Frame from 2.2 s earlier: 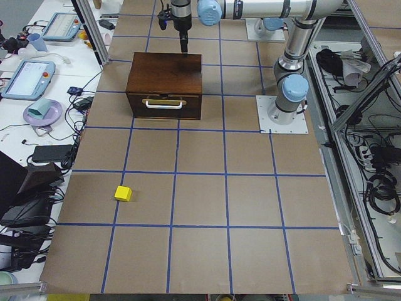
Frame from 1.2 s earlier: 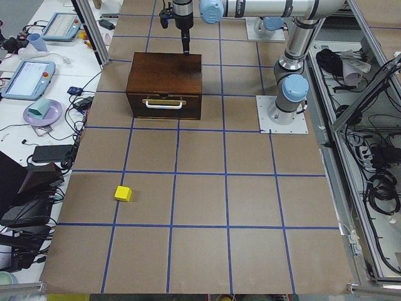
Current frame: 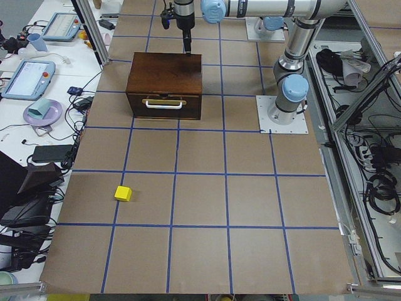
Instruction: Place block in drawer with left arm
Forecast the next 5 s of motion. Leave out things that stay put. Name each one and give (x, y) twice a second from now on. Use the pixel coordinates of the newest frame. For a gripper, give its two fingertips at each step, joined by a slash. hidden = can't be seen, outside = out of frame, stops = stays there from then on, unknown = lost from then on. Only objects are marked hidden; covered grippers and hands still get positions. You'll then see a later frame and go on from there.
robot's left gripper: (189, 57)/(188, 44) (187, 58)/(186, 46) (182, 69)/(181, 55) (174, 88)/(174, 72) (167, 109)/(168, 91) (165, 122)/(166, 104) (164, 122)/(165, 105) (162, 121)/(164, 104) (163, 123)/(165, 105) stops

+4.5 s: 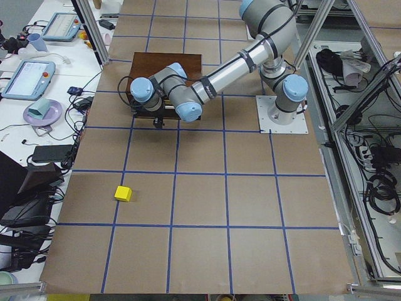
wooden drawer with white handle: (165, 95) (165, 95) (165, 96) (165, 96) (164, 97) (164, 98) (164, 99) (164, 100) (164, 102) (164, 104) (163, 106)
robot's left gripper: (163, 124)/(164, 107) (161, 125)/(163, 108) (159, 125)/(163, 108) (158, 125)/(163, 108) (157, 125)/(162, 108) (155, 126)/(161, 110) (154, 127)/(160, 111) (153, 128)/(159, 112) (150, 130)/(157, 114) (148, 134)/(156, 118) (147, 137)/(155, 121)

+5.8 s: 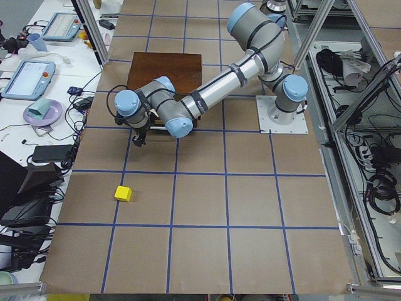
robot's left gripper: (145, 143)/(153, 127) (143, 146)/(152, 130) (142, 148)/(151, 132) (140, 147)/(149, 130) (134, 154)/(142, 137) (130, 176)/(138, 158) (125, 192)/(133, 173) (122, 200)/(130, 181) (121, 203)/(128, 185) (122, 201)/(127, 188) (122, 194)/(126, 183)

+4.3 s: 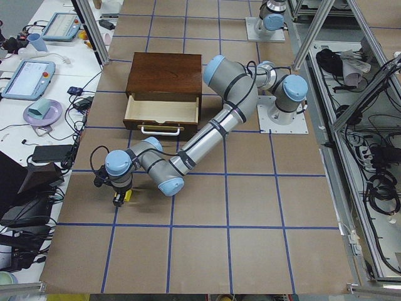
yellow block: (123, 194) (122, 194) (125, 175) (133, 127) (143, 111) (151, 103) (155, 109) stops
robot's left gripper: (121, 203)/(128, 185) (122, 199)/(126, 188) (123, 180)/(128, 169) (133, 133)/(136, 122) (145, 105)/(146, 94) (153, 109)/(154, 99) (156, 114)/(156, 105) (157, 117)/(158, 108) (157, 115)/(158, 103) (157, 111)/(158, 94) (159, 95)/(159, 79)

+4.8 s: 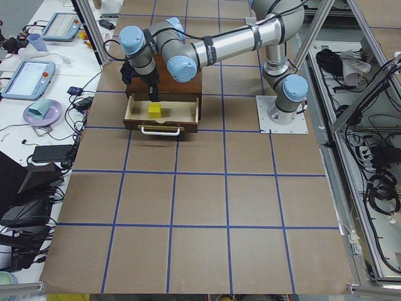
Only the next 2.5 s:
robot's left gripper: (159, 101)/(158, 84) (162, 77)/(162, 63) (168, 60)/(168, 46) (176, 57)/(177, 44) (180, 56)/(182, 44) (182, 58)/(184, 45)

